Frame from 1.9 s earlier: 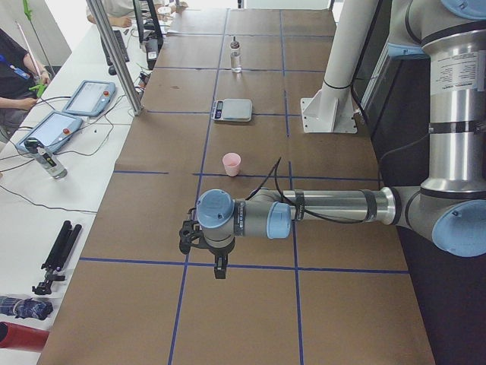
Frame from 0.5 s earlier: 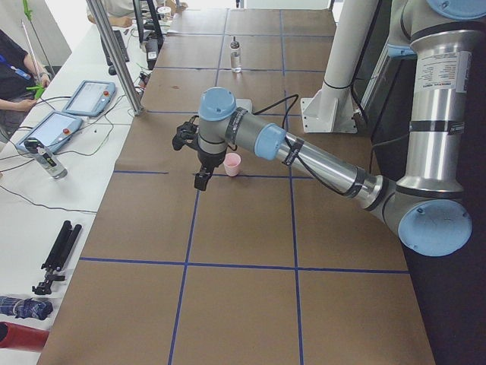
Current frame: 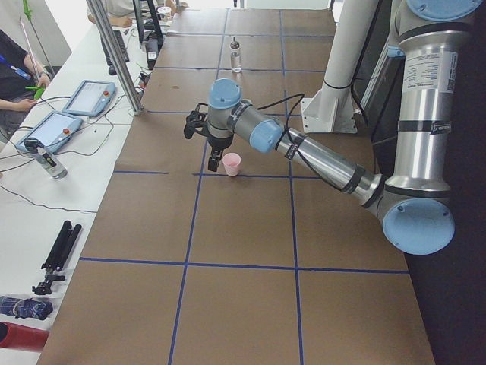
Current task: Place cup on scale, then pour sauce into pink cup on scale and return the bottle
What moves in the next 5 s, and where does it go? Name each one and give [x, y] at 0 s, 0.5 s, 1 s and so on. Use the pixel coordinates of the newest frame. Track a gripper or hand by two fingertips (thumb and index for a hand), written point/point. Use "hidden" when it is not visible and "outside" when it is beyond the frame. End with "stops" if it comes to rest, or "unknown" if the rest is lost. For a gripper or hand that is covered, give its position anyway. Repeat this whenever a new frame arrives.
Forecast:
pink cup: [232, 164] [232, 164] [232, 164] [232, 164] [232, 164] [232, 164] [232, 164] [231, 165] [231, 153] [232, 135] [230, 106]
robot's left gripper: [214, 170]/[222, 149] [231, 166]/[232, 146] [235, 165]/[232, 147] [232, 170]/[229, 153] [231, 173]/[229, 156] [233, 175]/[231, 158] [236, 176]/[234, 161] [235, 174]/[235, 165] [235, 167]/[235, 166] [236, 141]/[236, 140] [235, 106]/[235, 106]

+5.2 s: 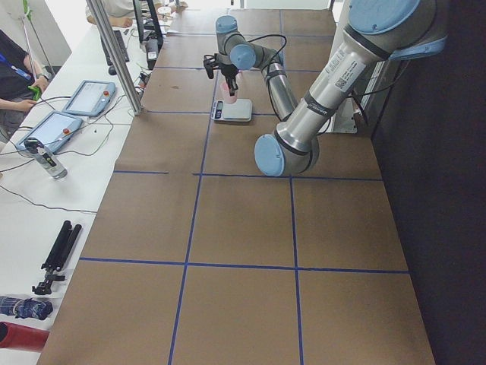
pink cup: [229, 93] [231, 93] [234, 94] [235, 96] [236, 99] stops
robot's left gripper: [233, 99]/[233, 98] [232, 93]/[232, 93] [239, 98]/[239, 97] [240, 101]/[240, 100] [240, 103]/[239, 101] [240, 104]/[235, 93] [241, 99]/[237, 85] [238, 110]/[236, 96] [234, 109]/[233, 94] [233, 111]/[233, 96] [232, 115]/[232, 99]
robot's right gripper: [233, 7]/[234, 2] [233, 7]/[234, 2] [234, 7]/[234, 2] [234, 7]/[234, 2] [234, 7]/[234, 2] [234, 7]/[234, 3] [236, 5]/[237, 1] [246, 4]/[247, 1] [255, 16]/[257, 12] [259, 35]/[261, 29] [260, 51]/[261, 44]

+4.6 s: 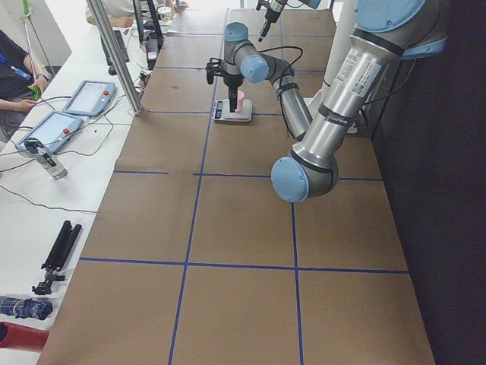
human hand on the right: [35, 84]/[40, 90] [35, 84]/[40, 90] [35, 84]/[40, 90] [35, 84]/[40, 90] [35, 84]/[40, 90] [35, 84]/[40, 90] [35, 84]/[40, 90] [35, 84]/[40, 90] [33, 84]/[38, 90] [29, 84]/[36, 90] [27, 75]/[33, 80]
robot's right gripper: [260, 40]/[262, 34] [259, 53]/[259, 47] [254, 59]/[254, 52] [251, 63]/[250, 55] [249, 63]/[248, 54] [244, 65]/[243, 55] [241, 66]/[240, 56] [239, 66]/[239, 56] stops

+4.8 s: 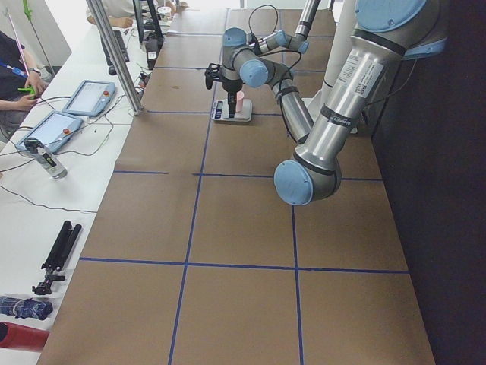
clear glass sauce bottle: hidden hidden hidden hidden hidden hidden hidden [226, 44] [228, 48] [229, 53] [229, 60]
reacher stick with green handle: [21, 53] [24, 50] [27, 47] [23, 37] [12, 20] [18, 15] [25, 30] [30, 42] [23, 22] [22, 21] [27, 36]
human hand on the right: [27, 84]/[35, 90] [26, 64]/[30, 66] [24, 45]/[24, 41] [22, 30]/[22, 25] [19, 21]/[21, 16] stops
robot's left gripper: [232, 118]/[232, 102] [232, 117]/[232, 102] [232, 117]/[232, 102] [230, 117]/[231, 101] [228, 117]/[229, 101] [223, 116]/[224, 101] [206, 128]/[211, 113] [187, 153]/[198, 138] [161, 186]/[178, 171] [155, 204]/[174, 189] [157, 213]/[175, 197]
robot's right gripper: [236, 67]/[235, 57] [235, 66]/[235, 57] [233, 64]/[233, 58] [231, 60]/[230, 54] [229, 56]/[228, 49] [226, 56]/[225, 48] [223, 56]/[221, 47] [221, 59]/[219, 48] [224, 60]/[222, 49] [227, 63]/[225, 51] [227, 68]/[225, 56]

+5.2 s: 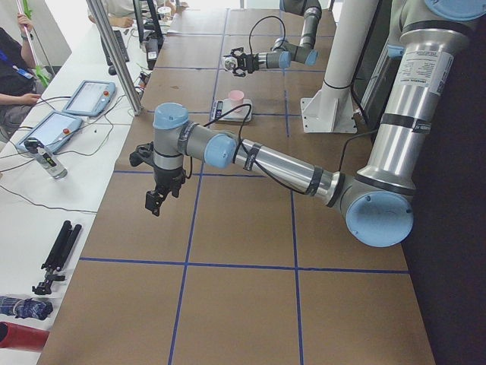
reacher stick with green handle: [30, 42] [28, 43] [26, 44] [24, 46] [16, 12] [17, 11] [20, 13] [21, 15] [21, 19] [20, 20] [20, 16]
robot's left gripper: [157, 214]/[175, 198] [157, 216]/[175, 199] [157, 219]/[174, 202] [156, 222]/[174, 205] [154, 225]/[172, 208] stops

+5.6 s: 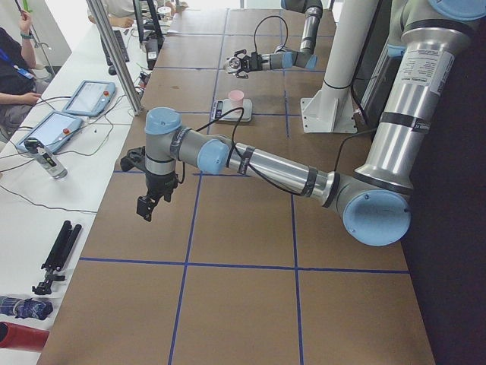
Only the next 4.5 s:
clear glass sauce bottle: [232, 65] [233, 60] [234, 55] [235, 51] [234, 49] [234, 49] [234, 50] stops
reacher stick with green handle: [20, 11] [19, 11] [18, 11] [18, 16] [24, 37] [24, 38] [17, 11] [18, 15] [24, 35] [29, 50]
robot's right gripper: [229, 73]/[228, 61] [229, 66]/[228, 56] [232, 62]/[231, 53] [234, 61]/[234, 53] [234, 60]/[234, 53] [232, 59]/[233, 52] [233, 60]/[233, 54] stops

